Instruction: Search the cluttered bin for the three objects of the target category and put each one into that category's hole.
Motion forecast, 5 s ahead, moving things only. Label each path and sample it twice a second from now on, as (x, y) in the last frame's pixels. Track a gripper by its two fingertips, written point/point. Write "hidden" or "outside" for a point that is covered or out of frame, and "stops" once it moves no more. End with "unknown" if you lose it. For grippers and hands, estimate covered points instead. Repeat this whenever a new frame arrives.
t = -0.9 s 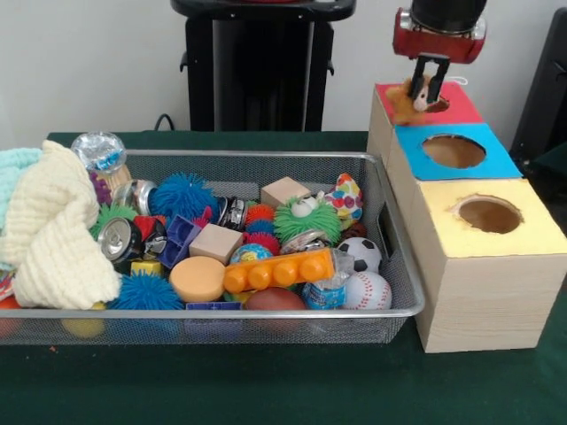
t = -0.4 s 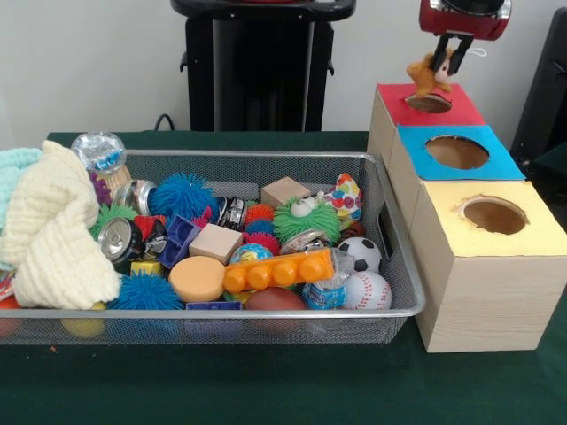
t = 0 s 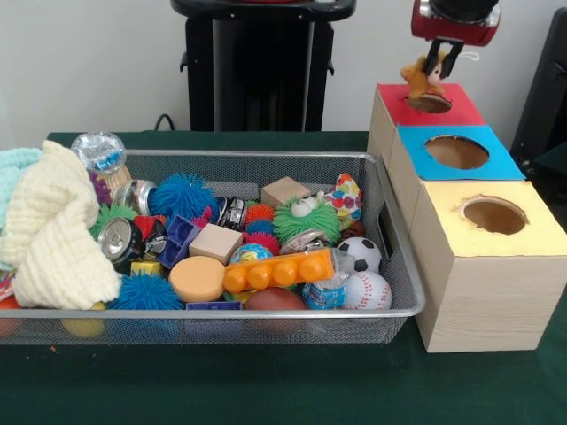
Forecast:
small brown plush animal: (423, 76) (424, 106) hidden hidden hidden hidden hidden hidden hidden hidden hidden
gripper: (436, 72)/(434, 72) (426, 113)/(425, 113) (427, 125)/(420, 124) (436, 124)/(413, 120) (436, 121)/(413, 116) (433, 115)/(409, 110) (433, 115)/(408, 113) (428, 126)/(404, 128) (433, 134)/(409, 134) (427, 132)/(403, 135) (424, 129)/(400, 134)

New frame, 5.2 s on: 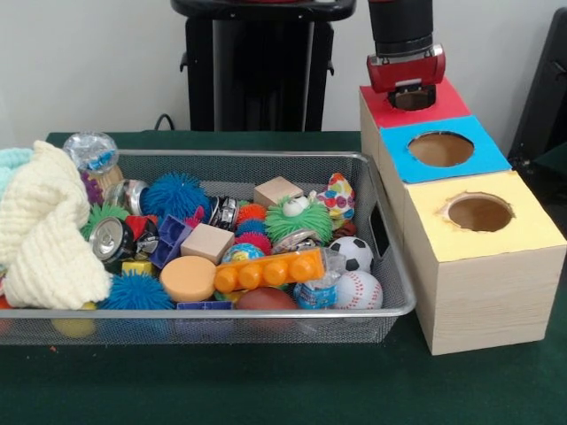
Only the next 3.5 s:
gripper: (424, 130)/(401, 134) (408, 138)/(408, 138) (408, 140)/(408, 140) (404, 117)/(404, 117) (405, 109)/(405, 109) (356, 99)/(356, 99) (251, 103)/(251, 103) unknown

